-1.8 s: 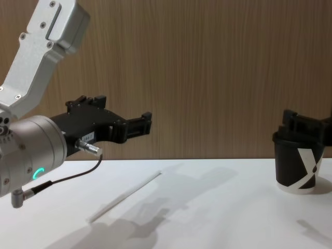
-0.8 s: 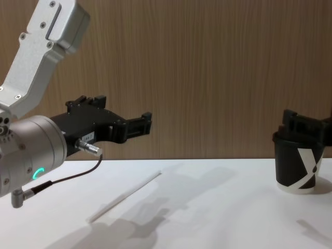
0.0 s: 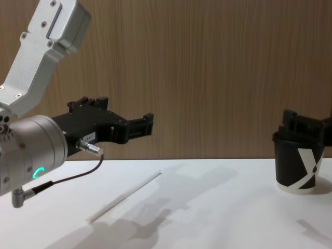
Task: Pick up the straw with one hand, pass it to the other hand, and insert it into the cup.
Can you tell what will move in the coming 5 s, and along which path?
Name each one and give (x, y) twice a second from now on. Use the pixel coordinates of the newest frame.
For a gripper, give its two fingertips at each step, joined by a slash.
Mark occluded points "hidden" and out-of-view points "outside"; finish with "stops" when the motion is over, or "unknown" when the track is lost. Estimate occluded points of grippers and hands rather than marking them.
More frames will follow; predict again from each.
left gripper: (104, 101)/(150, 118) (94, 110)/(141, 122) (86, 119)/(133, 129) (81, 133)/(126, 144) (76, 146)/(120, 160) (71, 160)/(113, 176) (69, 173)/(110, 188) (72, 182)/(113, 196) (77, 192)/(117, 206) (79, 200)/(118, 214) (80, 202)/(118, 215)

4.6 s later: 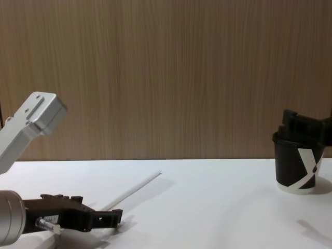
white straw: (126, 196) (126, 196) (125, 196) (126, 195) (128, 195) (130, 190) (136, 165) (141, 140) (153, 106) (165, 69) (179, 48)
left gripper: (79, 201)/(119, 215) (80, 202)/(117, 215) (87, 205)/(107, 212) (93, 208)/(99, 210) (94, 208)/(97, 210) (95, 203)/(98, 205) (100, 179)/(103, 181) (104, 155)/(108, 157) (112, 121)/(115, 123) (120, 84)/(124, 87) (133, 63)/(137, 66)

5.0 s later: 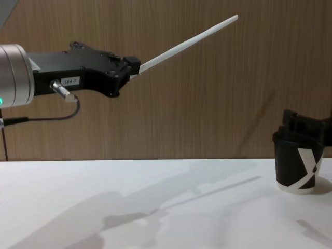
white straw: (179, 48) (183, 43) (187, 38) stops
left gripper: (133, 63)/(137, 66) (137, 58)/(140, 61) (140, 53)/(143, 56) (141, 51)/(145, 54) stops
right gripper: (287, 116)/(327, 125) (286, 106)/(325, 115) (284, 95)/(323, 106) (279, 72)/(315, 88) (272, 40)/(302, 65) (263, 13)/(290, 45) (249, 6)/(275, 41) (234, 0)/(261, 37) (217, 0)/(244, 37) (200, 1)/(227, 39) (187, 4)/(214, 43)

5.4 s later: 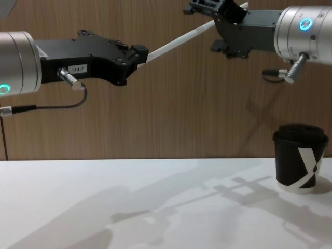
white straw: (188, 36) (189, 38) (189, 40) (190, 45) (190, 45) (190, 45) (190, 45) (190, 45) (189, 45) (195, 54) (198, 48)
left gripper: (141, 51)/(145, 54) (141, 51)/(145, 54) (141, 51)/(145, 54) (141, 51)/(145, 54) (141, 51)/(145, 54) (141, 51)/(145, 54) (141, 51)/(145, 54) (141, 51)/(145, 54) (141, 51)/(145, 54) (141, 50)/(148, 56) (135, 45)/(158, 62)
right gripper: (186, 9)/(213, 46) (192, 18)/(211, 44) (198, 26)/(209, 41) (203, 33)/(205, 36) (203, 33)/(205, 36) (203, 33)/(205, 36) (203, 33)/(205, 36) (203, 33)/(205, 36) (202, 33)/(204, 36) (198, 35)/(201, 38) (203, 25)/(205, 29)

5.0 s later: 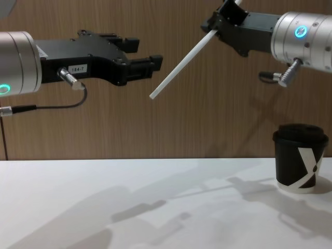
white straw: (198, 48) (222, 33) (256, 15) (281, 4) (298, 0) (314, 2) (327, 10) (326, 27) (328, 38) (331, 49) (331, 54)
left gripper: (135, 45)/(158, 62) (127, 40)/(164, 67) stops
right gripper: (203, 25)/(205, 29) (228, 7)/(230, 10) (262, 0)/(264, 1) outside outside outside outside outside outside (327, 17)/(329, 19) (327, 18)/(329, 21)

